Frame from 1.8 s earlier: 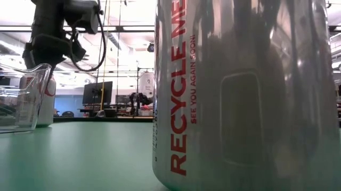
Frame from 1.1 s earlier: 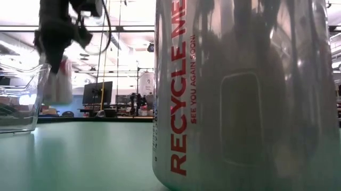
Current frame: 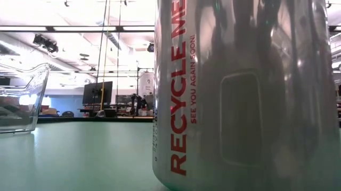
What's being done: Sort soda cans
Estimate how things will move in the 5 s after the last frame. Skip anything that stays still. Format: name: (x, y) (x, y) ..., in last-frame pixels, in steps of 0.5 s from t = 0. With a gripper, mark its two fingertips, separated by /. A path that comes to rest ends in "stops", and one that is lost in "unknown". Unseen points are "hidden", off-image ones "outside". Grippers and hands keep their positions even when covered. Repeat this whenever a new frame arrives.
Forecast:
robot's left gripper: outside outside outside outside outside outside outside outside (80, 2)/outside outside outside
robot's right gripper: (199, 53)/(195, 62) (198, 51)/(194, 61) (198, 51)/(194, 61) (198, 51)/(194, 61) (198, 51)/(194, 61) (198, 49)/(193, 60) (198, 48)/(193, 60) (200, 42)/(192, 56) (197, 19)/(189, 36) outside/(209, 19) outside

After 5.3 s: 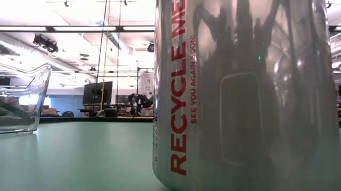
silver Diet Coke can: (244, 82) (244, 82) (244, 82) (244, 82) (223, 82) (185, 59) (135, 23) (94, 7) (42, 7) (17, 51) (15, 79)
robot's right gripper: outside outside outside outside outside/(189, 12) outside/(164, 12) outside outside outside outside/(19, 18) outside/(25, 42)

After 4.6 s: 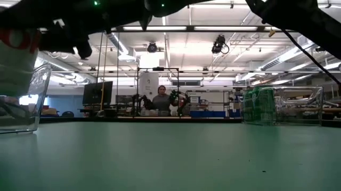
silver Diet Coke can: (13, 62) (16, 84) (9, 89) (2, 102) (1, 105) (2, 106) (2, 106) (2, 106) (12, 109) stops
robot's right gripper: outside/(20, 29) outside/(24, 53) outside/(30, 54) outside/(27, 53) (44, 19)/(54, 34) (150, 28)/(146, 35) (161, 50)/(161, 51) (174, 49)/(174, 49) (179, 52)/(179, 52) (169, 42)/(169, 42) (163, 35)/(163, 36)

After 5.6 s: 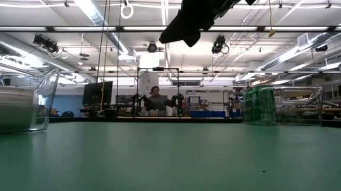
robot's right gripper: (161, 32)/(161, 34) (160, 25)/(160, 28) (113, 4)/(113, 11) (53, 34)/(67, 49) (53, 37)/(72, 54) (53, 44)/(70, 59) (42, 35)/(57, 47) outside outside outside/(23, 3) outside/(9, 9)

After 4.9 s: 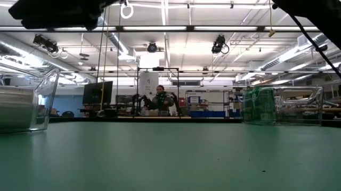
silver Diet Coke can: hidden hidden hidden hidden hidden (78, 82) (116, 86) (113, 91) stops
silver Diet Coke can: (12, 109) (12, 109) (14, 109) (22, 108) (55, 108) (123, 106) (143, 105) (137, 110) stops
clear plastic bin: (21, 99) (21, 99) (22, 99) (28, 99) (43, 97) (89, 90) (108, 91) (106, 96) stops
robot's right gripper: outside/(20, 8) outside outside outside (52, 62)/(51, 62) (141, 88)/(140, 88) (160, 87)/(159, 87) (148, 83)/(144, 82) (134, 38)/(129, 40) (121, 74)/(119, 75) (132, 94)/(130, 97)

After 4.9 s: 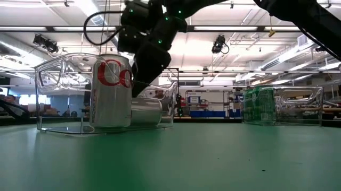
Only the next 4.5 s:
silver Diet Coke can: (111, 91) (111, 91) (111, 91) (111, 91) (111, 91) (111, 91) (111, 91) (111, 91) (111, 91) (123, 92)
clear plastic bin: (106, 97) (106, 97) (106, 97) (106, 97) (106, 97) (106, 97) (106, 97) (106, 97) (106, 97) (114, 97)
robot's left gripper: outside outside outside outside outside outside (87, 37)/(87, 37) (94, 81)/(94, 81) (97, 106)/(97, 106) (107, 102)/(107, 102)
robot's right gripper: (131, 90)/(129, 92) (133, 108)/(131, 107) (127, 91)/(126, 92) (128, 65)/(128, 66) (157, 74)/(157, 75) (173, 35)/(173, 35) (185, 47)/(185, 47) (195, 50)/(195, 50) (192, 52)/(192, 52) (178, 82)/(178, 82)

